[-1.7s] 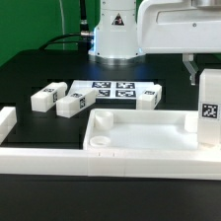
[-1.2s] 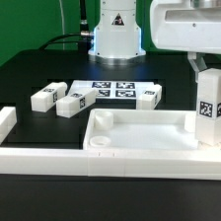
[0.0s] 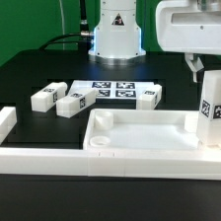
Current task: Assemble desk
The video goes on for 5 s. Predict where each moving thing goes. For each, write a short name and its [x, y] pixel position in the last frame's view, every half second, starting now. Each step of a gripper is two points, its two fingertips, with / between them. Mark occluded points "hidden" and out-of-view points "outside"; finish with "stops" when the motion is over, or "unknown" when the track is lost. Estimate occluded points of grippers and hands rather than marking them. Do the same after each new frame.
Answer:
gripper: [205, 82]/outside [196, 84]/outside [197, 86]/outside [209, 84]/outside [207, 84]/outside [206, 83]/outside [206, 82]/outside [196, 81]/outside [197, 85]/outside [201, 88]/outside [206, 88]/outside

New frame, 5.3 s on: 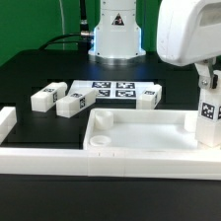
gripper: [211, 86]/outside [208, 85]/outside [206, 84]/outside [208, 83]/outside [195, 83]/outside [195, 86]/outside [198, 91]/outside [204, 94]/outside [211, 90]/outside [208, 90]/outside [205, 89]/outside

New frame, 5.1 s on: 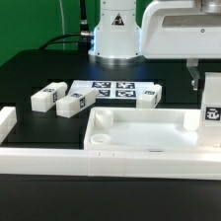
gripper: [205, 88]/outside [206, 87]/outside [195, 87]/outside [193, 90]/outside [201, 95]/outside [207, 95]/outside [211, 93]/outside [208, 92]/outside [205, 90]/outside [205, 89]/outside [207, 89]/outside

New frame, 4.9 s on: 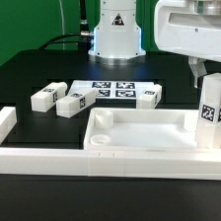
white table leg: [212, 112] [211, 112] [211, 112] [211, 112] [211, 112] [211, 111] [211, 111] [209, 111] [204, 112] [200, 110] [202, 109]
white square tabletop: [153, 134] [153, 134] [153, 134] [153, 134] [153, 134] [153, 134] [153, 133] [151, 132] [145, 131] [143, 131] [142, 131]
gripper: [207, 89]/outside [200, 88]/outside [195, 90]/outside [199, 94]/outside [202, 97]/outside [208, 95]/outside [209, 94]/outside [204, 93]/outside [193, 92]/[215, 94] [182, 90]/[217, 95] [164, 55]/[210, 57]

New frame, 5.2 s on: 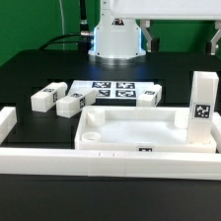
gripper: [159, 51]/[205, 53] [159, 52]/[205, 54] [146, 49]/[187, 51] [132, 52]/[170, 54] [120, 55]/[157, 59] [128, 70]/[164, 72] [130, 76]/[165, 78] [133, 85]/[166, 88] [129, 86]/[161, 89] [130, 89]/[161, 92] [127, 87]/[159, 90]

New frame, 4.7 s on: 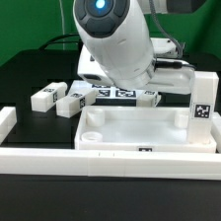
white table leg: [150, 98] [150, 98] [150, 98] [148, 98] [145, 96] [143, 89] [142, 78] [140, 68] [136, 65] [133, 65] [118, 74]
gripper: [128, 89]/[159, 92] [127, 91]/[158, 94] [129, 95]/[160, 99] [132, 97]/[155, 99] [137, 97]/[151, 98] [133, 73]/[147, 74] [133, 77]/[148, 77] [128, 53]/[145, 52] [127, 56]/[144, 54] [121, 42]/[141, 40] [107, 51]/[126, 50]

